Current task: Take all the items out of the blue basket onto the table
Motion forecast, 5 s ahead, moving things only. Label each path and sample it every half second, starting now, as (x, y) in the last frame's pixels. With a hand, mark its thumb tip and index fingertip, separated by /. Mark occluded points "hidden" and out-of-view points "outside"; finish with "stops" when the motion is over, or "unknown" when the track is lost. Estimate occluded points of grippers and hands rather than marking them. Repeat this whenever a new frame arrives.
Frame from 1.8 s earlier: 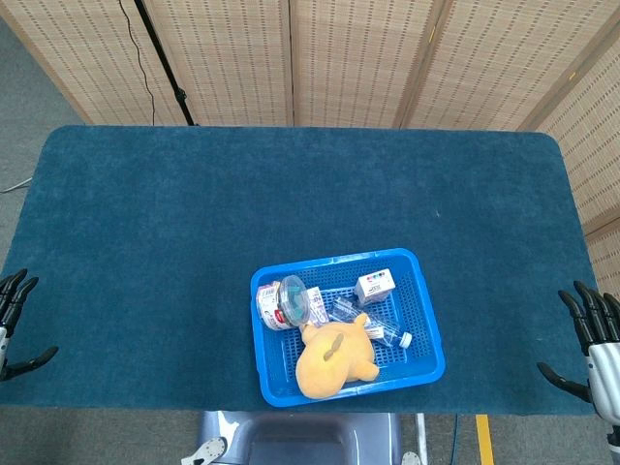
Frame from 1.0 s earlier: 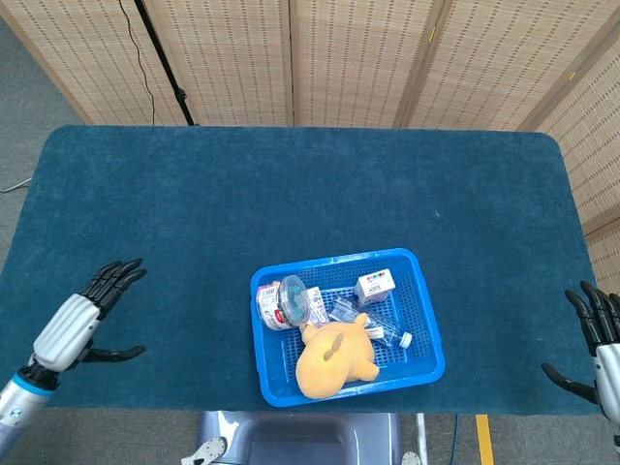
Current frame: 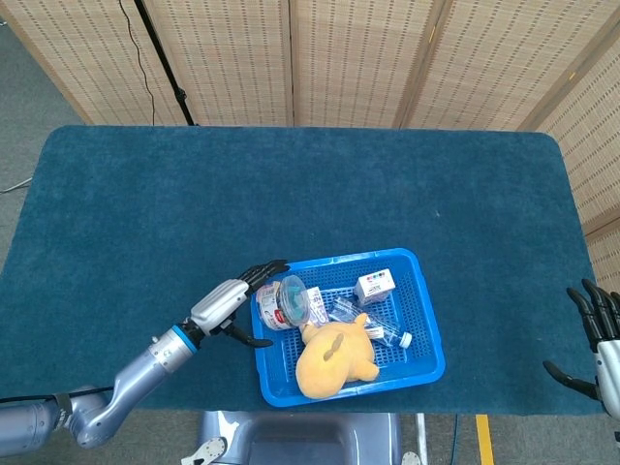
clear plastic jar of binder clips: (283, 303) (283, 303) (284, 305) (288, 312) (288, 311) (271, 294) (227, 266) (202, 261) (211, 263) stops
left robot hand: (272, 343)/(290, 267) (282, 342)/(299, 269) (291, 342)/(307, 270) (300, 341)/(312, 270) (301, 336)/(308, 290) (286, 316)/(289, 285) (242, 284)/(243, 253) (212, 282)/(214, 231) (226, 318)/(243, 245) (258, 372)/(303, 313) (296, 378)/(347, 325)
right robot hand: (543, 362)/(567, 289) (547, 360)/(573, 287) (551, 358)/(578, 284) (553, 357)/(582, 284) (556, 357)/(586, 283) (556, 358)/(587, 284) (549, 361)/(575, 286) (541, 362)/(562, 288) (543, 362)/(565, 288) stops

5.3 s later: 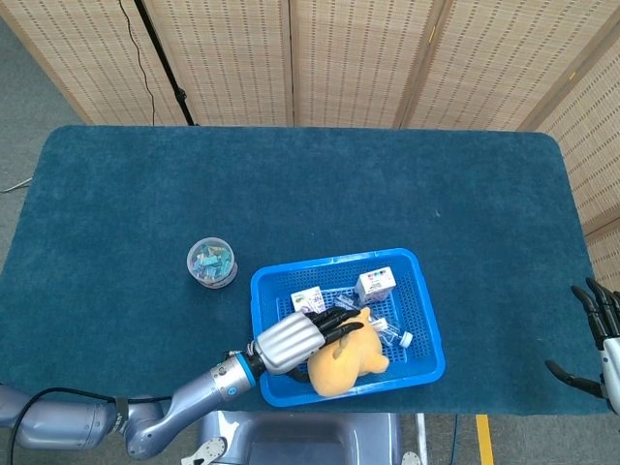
yellow plush toy: (346, 354) (343, 322) (262, 232) (203, 207) (247, 220) (241, 221) stops
left robot hand: (310, 378)/(363, 325) (306, 347)/(344, 311) (228, 272)/(254, 221) (191, 255)/(198, 182) (231, 319)/(266, 261) (272, 342)/(317, 291) (284, 340)/(334, 299) (291, 336)/(340, 299) (295, 332)/(341, 298) (301, 336)/(346, 304) (310, 343)/(358, 307)
right robot hand: (545, 361)/(572, 287) (546, 362)/(572, 288) (542, 364)/(565, 289) (539, 364)/(560, 290) (545, 364)/(570, 289) (547, 362)/(574, 287) (554, 356)/(583, 281) (560, 350)/(591, 276) (566, 347)/(600, 272) stops

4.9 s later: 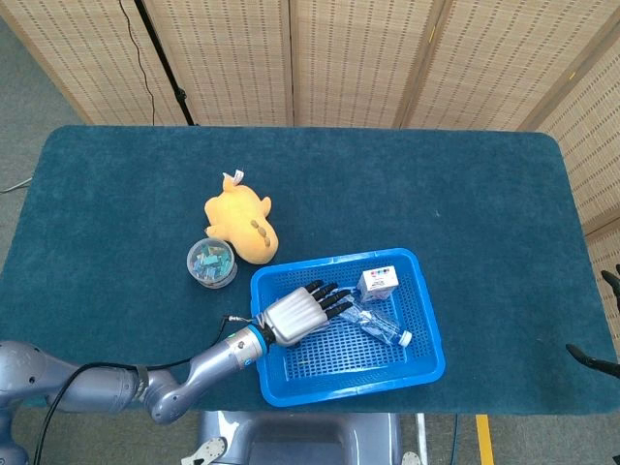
clear water bottle with white cap: (369, 319) (372, 325) (370, 333) (378, 328) (346, 283) (215, 269) (156, 295) (162, 323) stops
left robot hand: (306, 340)/(353, 305) (327, 355)/(380, 313) (345, 347)/(381, 316) (356, 338)/(386, 311) (321, 298)/(349, 262) (199, 288)/(217, 251) (139, 315)/(161, 263) (133, 318)/(144, 254) (75, 314)/(54, 242) (60, 318)/(28, 245) (58, 317)/(26, 243)
right robot hand: (567, 346)/(602, 271) (568, 345)/(603, 271) (569, 345)/(605, 270) (570, 345)/(605, 270) (563, 348)/(597, 273) (552, 350)/(581, 275) (544, 353)/(571, 277) (537, 347)/(558, 272) (478, 332)/(473, 259) (399, 335)/(370, 270) (376, 317)/(342, 265)

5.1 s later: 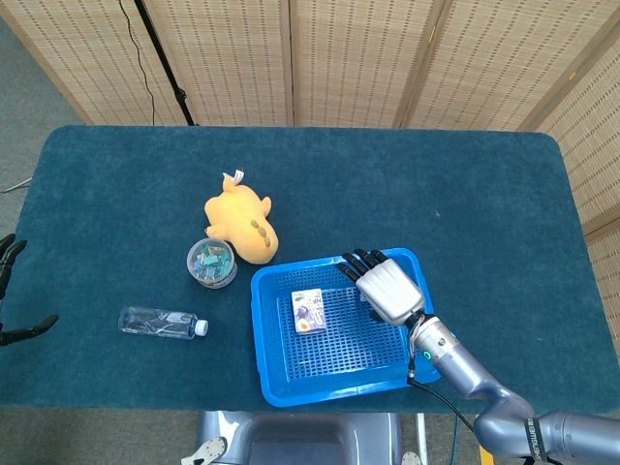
white box with colored dots: (378, 284) (378, 284) (378, 284) (379, 284) (385, 263) (410, 231) (447, 220) (429, 234) stops
left robot hand: (58, 317)/(26, 242) (60, 318)/(31, 243) (62, 318)/(33, 243) (65, 318)/(37, 244) (67, 320)/(41, 245) (68, 322)/(43, 247) (70, 323)/(47, 248) (72, 323)/(52, 249) (113, 335)/(112, 262) (188, 353)/(220, 290) (265, 347)/(320, 310)
right robot hand: (371, 314)/(337, 264) (382, 312)/(354, 267) (389, 310)/(361, 268) (387, 304)/(365, 268) (388, 279)/(372, 248) (413, 246)/(399, 212) (448, 230)/(439, 197) (441, 247)/(423, 196) (489, 272)/(478, 202) (527, 323)/(530, 252) (537, 335)/(556, 264)

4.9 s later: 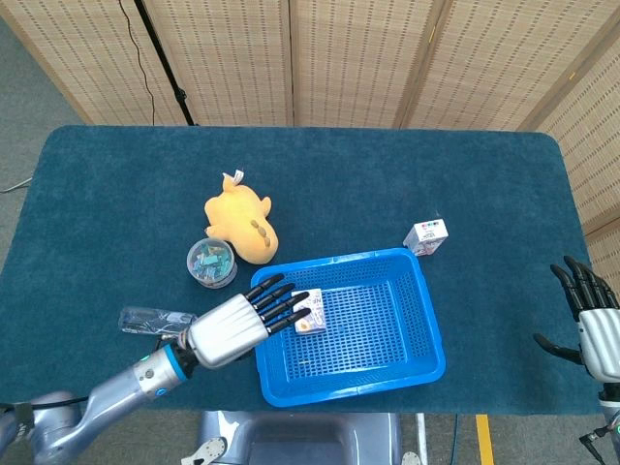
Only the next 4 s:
purple and white drink carton: (308, 311) (308, 311) (308, 311) (308, 311) (308, 311) hidden hidden (197, 255) (155, 270)
left robot hand: (254, 351)/(310, 311) (308, 334)/(358, 305) (306, 327)/(351, 299) (308, 327)/(353, 302) (313, 328)/(353, 307) (314, 327)/(342, 316) (317, 305)/(348, 287) (209, 275)/(236, 243) (143, 285)/(164, 251)
right robot hand: (534, 336)/(551, 265) (549, 328)/(575, 260) (554, 325)/(584, 257) (556, 322)/(588, 254) (563, 318)/(601, 251) (565, 316)/(607, 249) (561, 318)/(600, 251) (553, 321)/(589, 253) (542, 325)/(573, 255)

